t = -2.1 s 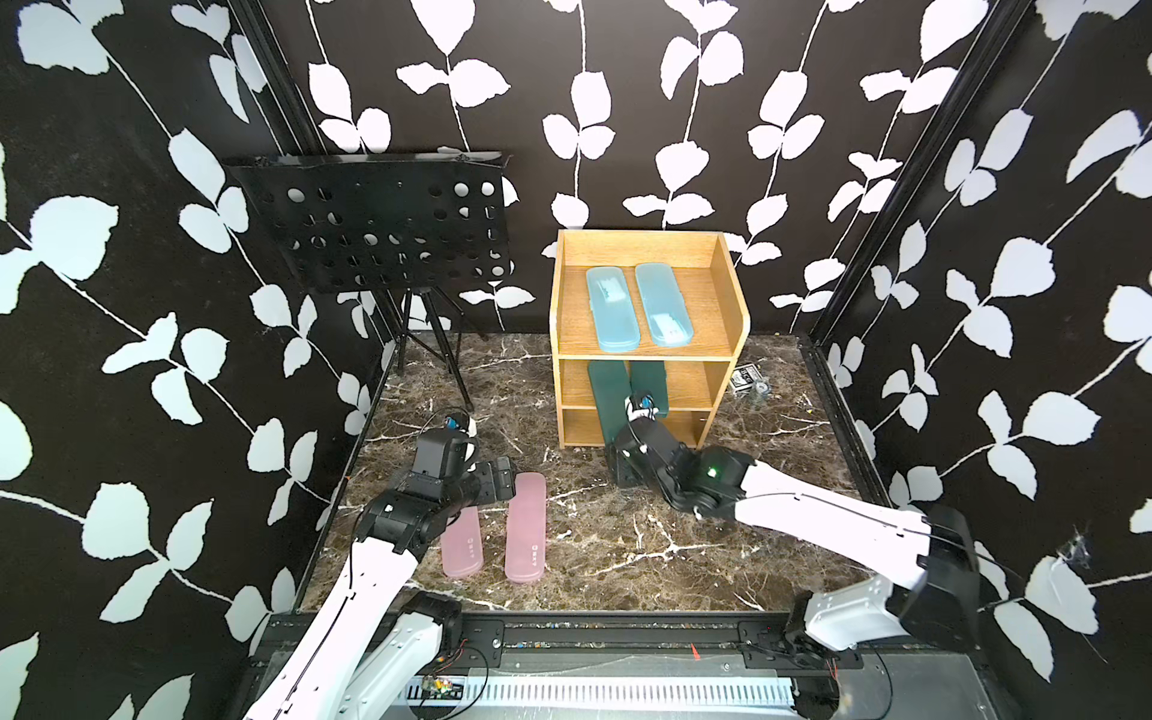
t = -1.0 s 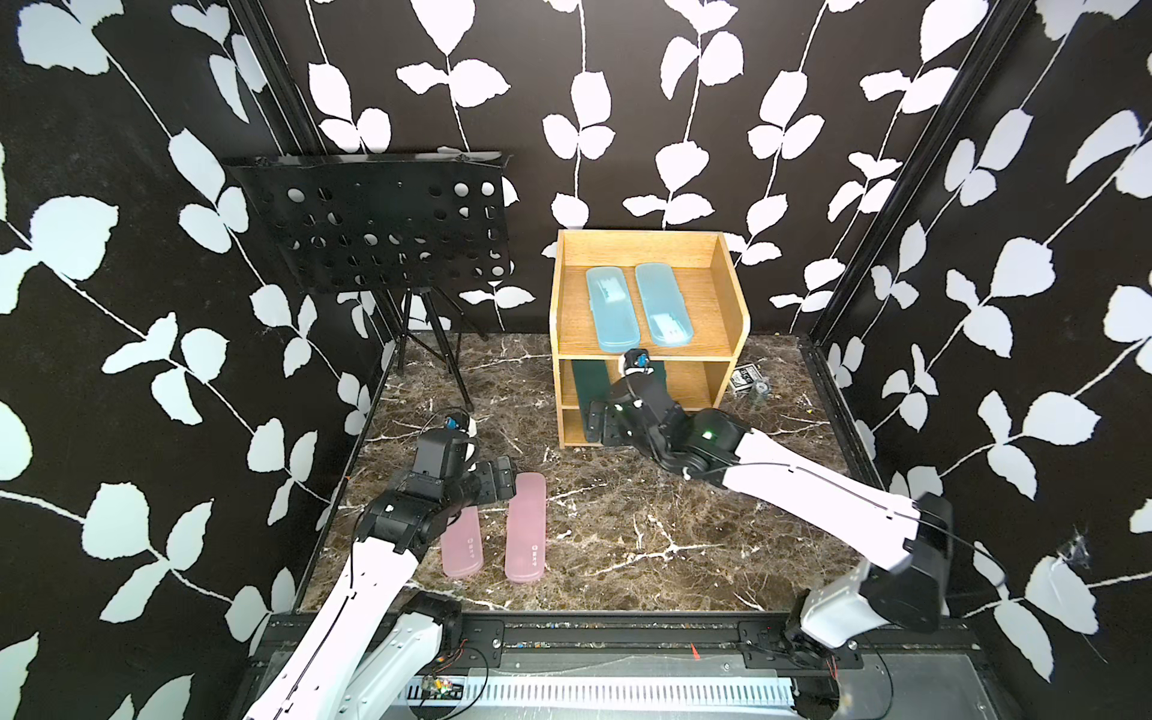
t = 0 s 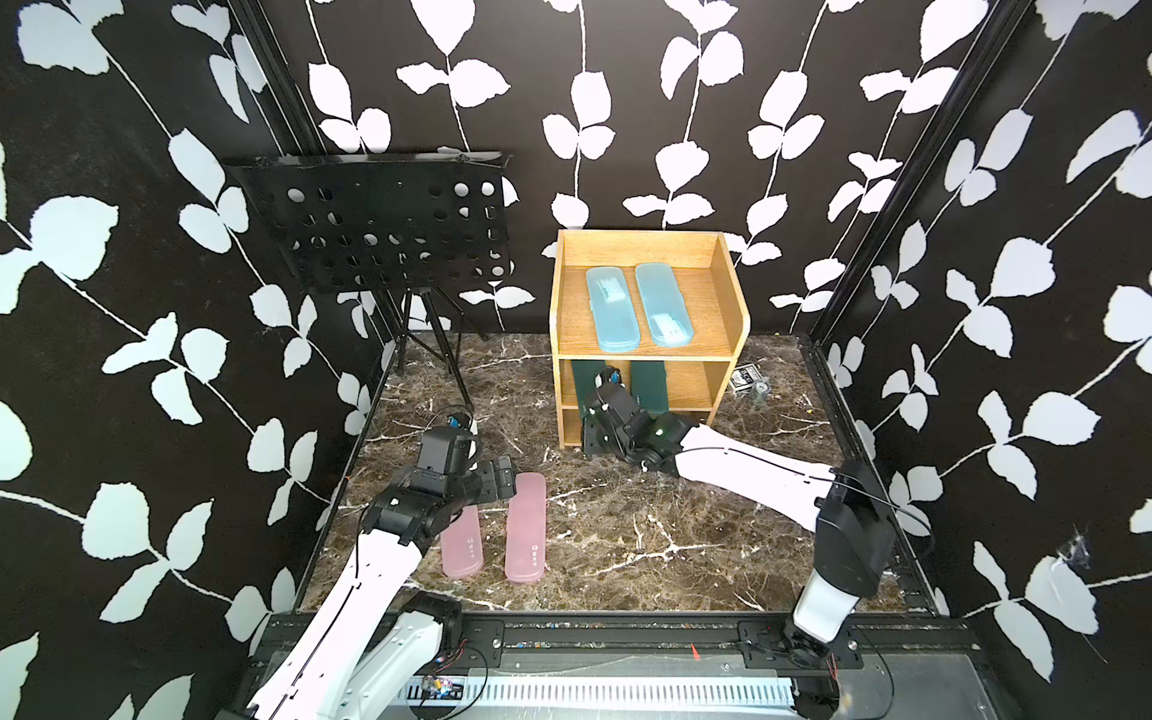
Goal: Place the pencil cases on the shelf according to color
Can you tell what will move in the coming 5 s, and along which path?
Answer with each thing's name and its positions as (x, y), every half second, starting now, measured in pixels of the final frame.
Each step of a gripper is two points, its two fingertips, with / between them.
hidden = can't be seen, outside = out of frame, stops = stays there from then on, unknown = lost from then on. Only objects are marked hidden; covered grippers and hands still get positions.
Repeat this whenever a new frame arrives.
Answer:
pink pencil case: (526, 527) (526, 527) (526, 527) (526, 527) (535, 526) (542, 524) (542, 524) (551, 522) (593, 517) stops
robot's left gripper: (467, 476)/(513, 469) (466, 479)/(511, 472) (461, 513)/(506, 497) (487, 532)/(531, 522) (515, 542)/(559, 539) (540, 522)/(579, 526) (514, 522)/(560, 522) (534, 528)/(569, 529) (584, 516)/(620, 518) (494, 515)/(541, 507) (447, 537)/(492, 517)
robot's right gripper: (585, 426)/(597, 424) (582, 427)/(602, 425) (597, 466)/(632, 457) (604, 508)/(646, 494) (643, 517)/(688, 507) (674, 513)/(721, 506) (670, 516)/(716, 508) (667, 518)/(713, 509) (698, 520)/(744, 514) (637, 528)/(684, 519) (578, 516)/(623, 505)

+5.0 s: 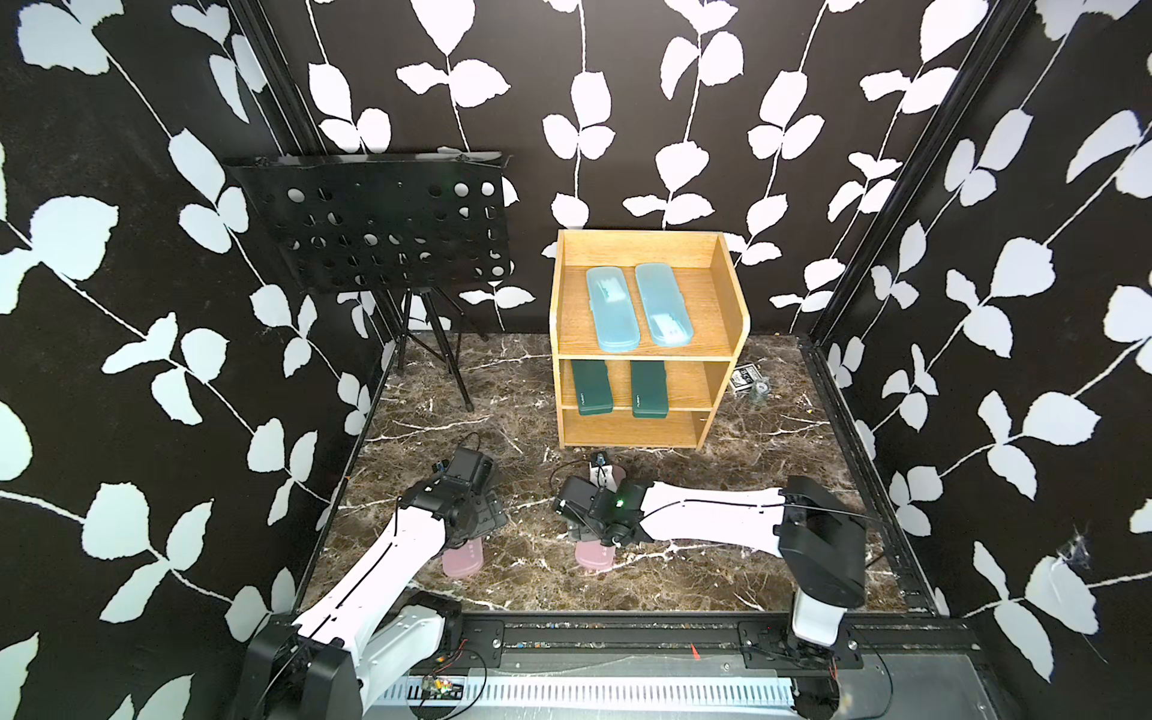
pink pencil case: (601, 517) (604, 519) (623, 524) (628, 526) stops
pink pencil case: (459, 522) (459, 522) (459, 522) (459, 522) (466, 519) (496, 508) (510, 508) (516, 506) (531, 497) stops
robot's left gripper: (446, 537)/(491, 517) (454, 540)/(498, 522) (464, 538)/(506, 527) (456, 531)/(500, 515) (451, 536)/(493, 515) (497, 531)/(541, 521) (508, 524)/(553, 515) (490, 499)/(533, 489) (506, 483)/(547, 476) (486, 491)/(530, 480) (481, 506)/(526, 495)
robot's right gripper: (578, 516)/(623, 505) (602, 524)/(646, 512) (638, 536)/(683, 525) (647, 525)/(692, 515) (646, 533)/(691, 520) (654, 528)/(699, 516) (649, 526)/(695, 515) (616, 513)/(660, 502) (618, 503)/(663, 494) (621, 531)/(667, 520) (612, 550)/(656, 536)

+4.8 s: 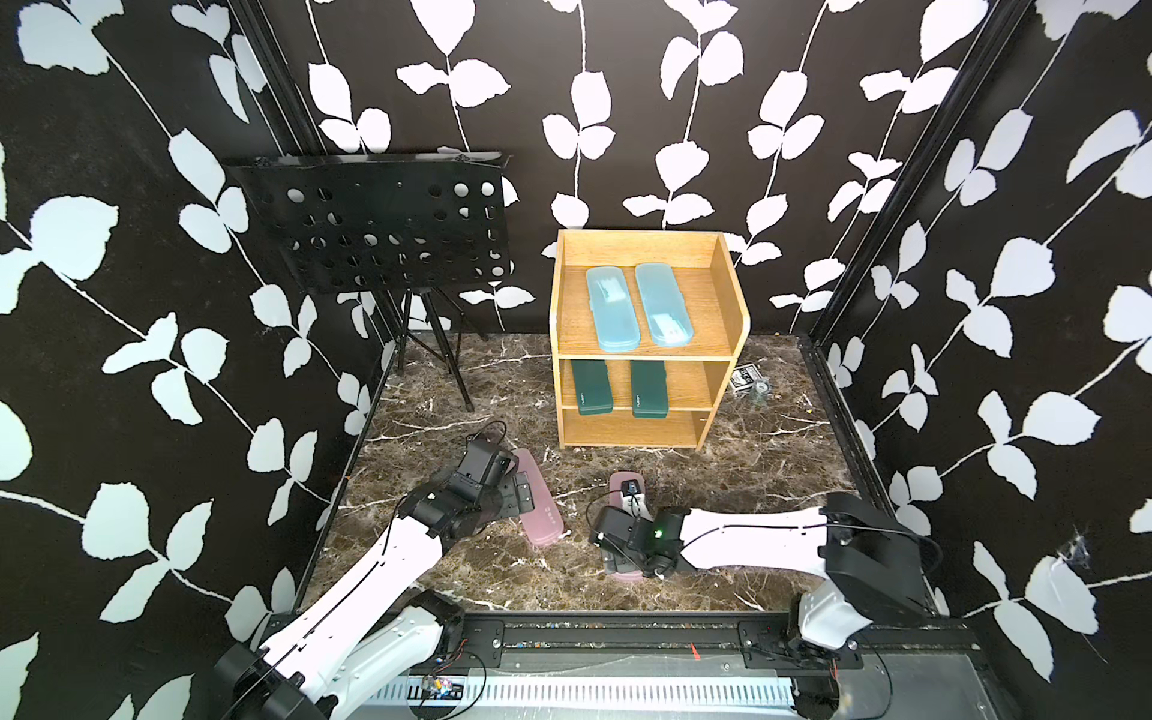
pink pencil case: (628, 526) (639, 524) (642, 524) (643, 524) (659, 514) (674, 493) (659, 450) (645, 422) stops
robot's right gripper: (612, 547)/(656, 534) (638, 559)/(682, 545) (641, 565)/(685, 549) (634, 559)/(673, 546) (657, 556)/(690, 547) (670, 529)/(703, 522) (649, 482)/(679, 477) (639, 465)/(679, 457) (657, 485)/(696, 479) (665, 493)/(680, 491) (651, 472)/(670, 469)

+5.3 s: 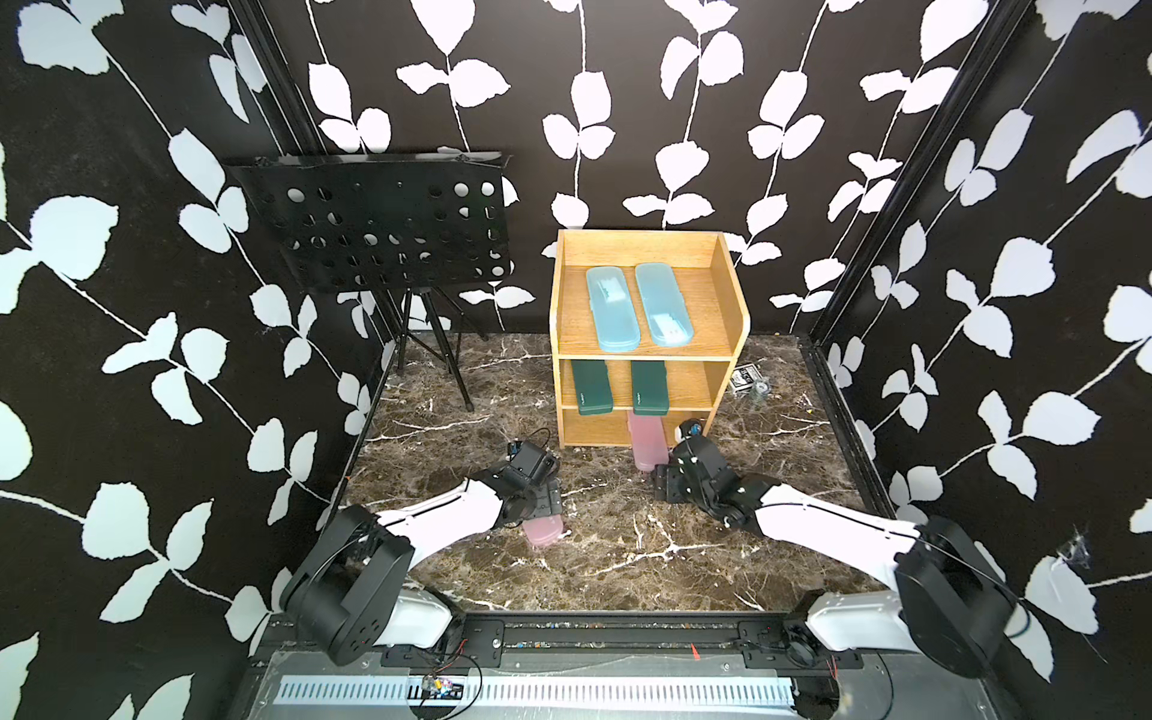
pink pencil case: (535, 497) (549, 495) (549, 495) (549, 495) (553, 495) (582, 491) (603, 461) (600, 435) (601, 450) stops
robot's left gripper: (513, 507)/(554, 500) (526, 501)/(569, 496) (462, 513)/(510, 503) (438, 526)/(485, 506) (438, 532)/(485, 515) (440, 533)/(487, 515) (452, 526)/(498, 509) stops
robot's right gripper: (654, 475)/(688, 470) (641, 497)/(682, 485) (575, 509)/(614, 487) (542, 524)/(579, 497) (545, 524)/(580, 500) (582, 529)/(611, 510) (612, 504)/(643, 494) (593, 464)/(624, 459) (592, 462)/(633, 455) (611, 497)/(632, 490) (622, 507)/(638, 502)

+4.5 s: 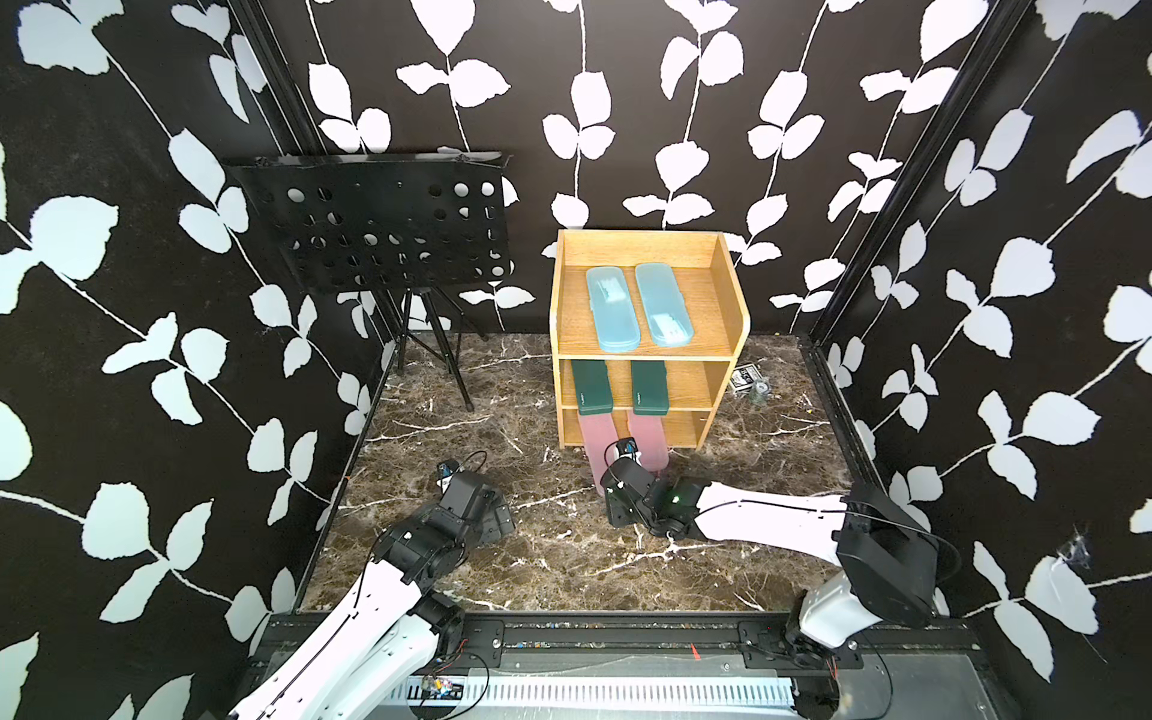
pink pencil case: (603, 452) (603, 452) (598, 439) (594, 423) stops
robot's left gripper: (457, 526)/(503, 509) (458, 522)/(504, 505) (456, 521)/(502, 505) (456, 520)/(502, 504) (454, 498)/(502, 485) (441, 467)/(491, 460) (428, 448)/(476, 445) (435, 438)/(479, 437) (438, 425)/(481, 426) stops
robot's right gripper: (609, 495)/(632, 488) (622, 508)/(638, 502) (613, 487)/(629, 481) (600, 460)/(618, 454) (604, 455)/(642, 443) (668, 465)/(716, 453) (753, 444)/(804, 444) (753, 441)/(801, 441) (758, 435)/(804, 438) (752, 433)/(796, 433) (750, 434)/(795, 434)

